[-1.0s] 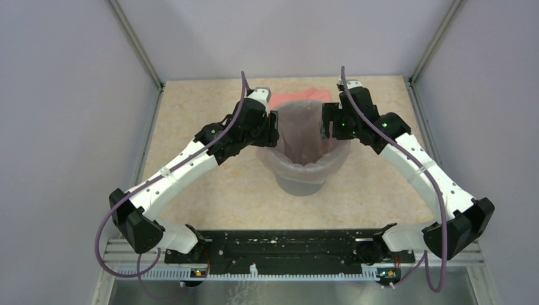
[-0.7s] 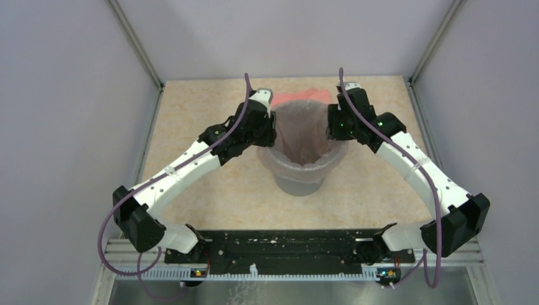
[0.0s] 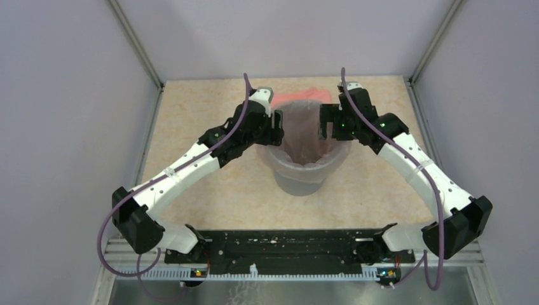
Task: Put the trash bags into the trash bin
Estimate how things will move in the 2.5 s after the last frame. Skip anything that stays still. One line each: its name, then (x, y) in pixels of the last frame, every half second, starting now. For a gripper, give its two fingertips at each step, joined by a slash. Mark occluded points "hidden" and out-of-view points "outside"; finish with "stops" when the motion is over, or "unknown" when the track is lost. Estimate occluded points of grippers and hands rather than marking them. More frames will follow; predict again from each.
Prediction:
robot's left gripper: (264, 130)/(283, 133) (253, 122)/(278, 127) (237, 131)/(261, 136) (232, 139)/(256, 144) stops
robot's right gripper: (320, 132)/(346, 131) (326, 120)/(354, 119) (340, 125)/(367, 125) (345, 132)/(371, 132) stops

